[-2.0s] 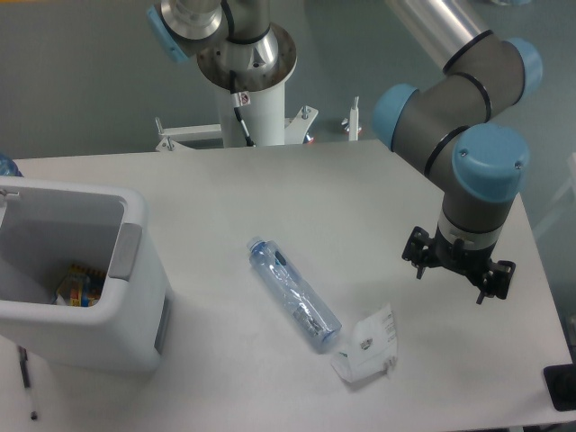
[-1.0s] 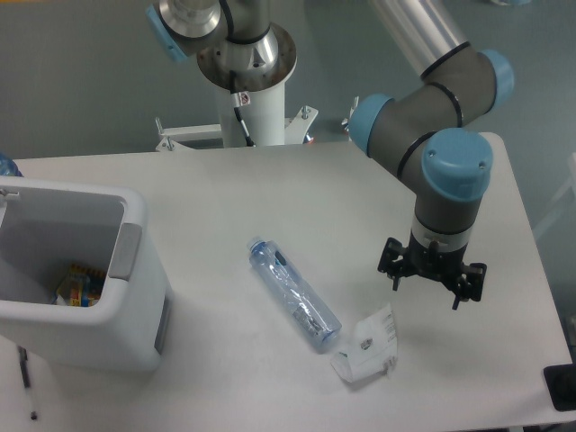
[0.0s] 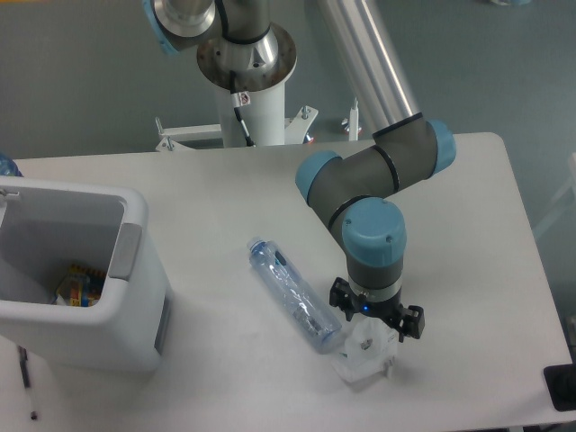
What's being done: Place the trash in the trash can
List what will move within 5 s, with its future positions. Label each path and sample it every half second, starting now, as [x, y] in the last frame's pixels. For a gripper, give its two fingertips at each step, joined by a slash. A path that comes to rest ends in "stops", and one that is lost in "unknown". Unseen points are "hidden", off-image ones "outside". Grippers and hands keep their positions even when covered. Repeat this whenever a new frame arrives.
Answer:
white plastic wrapper: [368, 347] [371, 357] [375, 368] [367, 376] [343, 382] [280, 371] [195, 346] [112, 293] [77, 255] [86, 271] [91, 283]
gripper: [400, 337]/[352, 318] [393, 332]/[351, 315] [374, 347]/[371, 346] [377, 347]/[377, 347] [377, 359]/[377, 359] [309, 345]/[309, 345] [213, 305]/[213, 305] [140, 254]/[140, 254] [101, 218]/[101, 218] [71, 232]/[57, 224] [92, 244]/[40, 212]

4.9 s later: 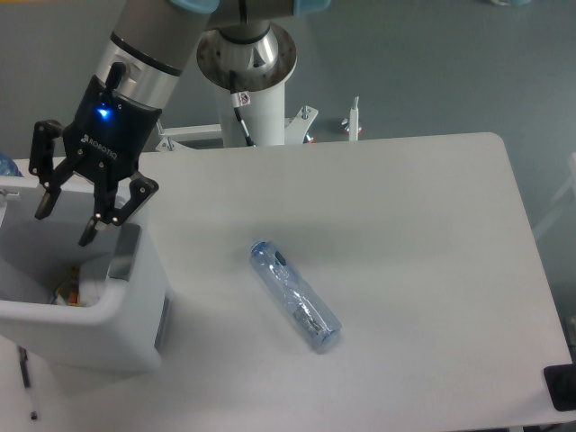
clear plastic bottle: [294, 294] [294, 294] [294, 294] [294, 294] [294, 294] [294, 294] [294, 294] [294, 294] [301, 292] [308, 293] [314, 302]
gripper: [92, 243]/[40, 212] [131, 265]/[75, 236] [244, 317]/[176, 292] [363, 326]/[305, 321] [380, 329]/[328, 334] [352, 318]/[303, 323] [346, 318]/[298, 326] [345, 317]/[299, 327] [335, 316]/[298, 324] [329, 325]/[305, 331] [338, 335]/[314, 341]

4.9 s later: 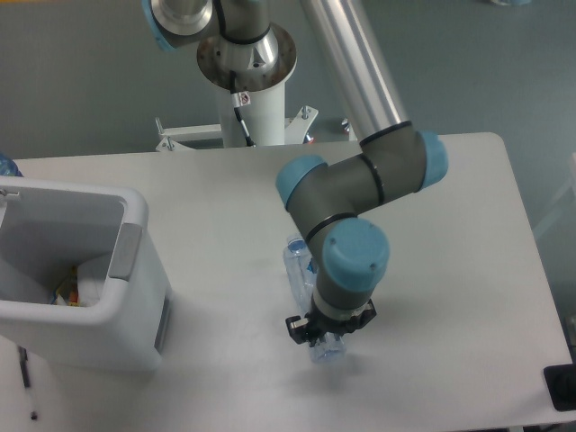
clear plastic bottle: [313, 301] [317, 316] [280, 322] [184, 302] [89, 283] [47, 282] [44, 286] [59, 287] [73, 287] stops
gripper: [336, 335]/[312, 341] [347, 349]/[322, 356] [325, 359]/[295, 362] [227, 312]/[185, 297] [79, 302]/[31, 278] [53, 311]/[9, 289] [57, 312]/[8, 286] [77, 315]/outside [138, 319]/[60, 278] [250, 329]/[173, 291] [416, 320]/[350, 299]

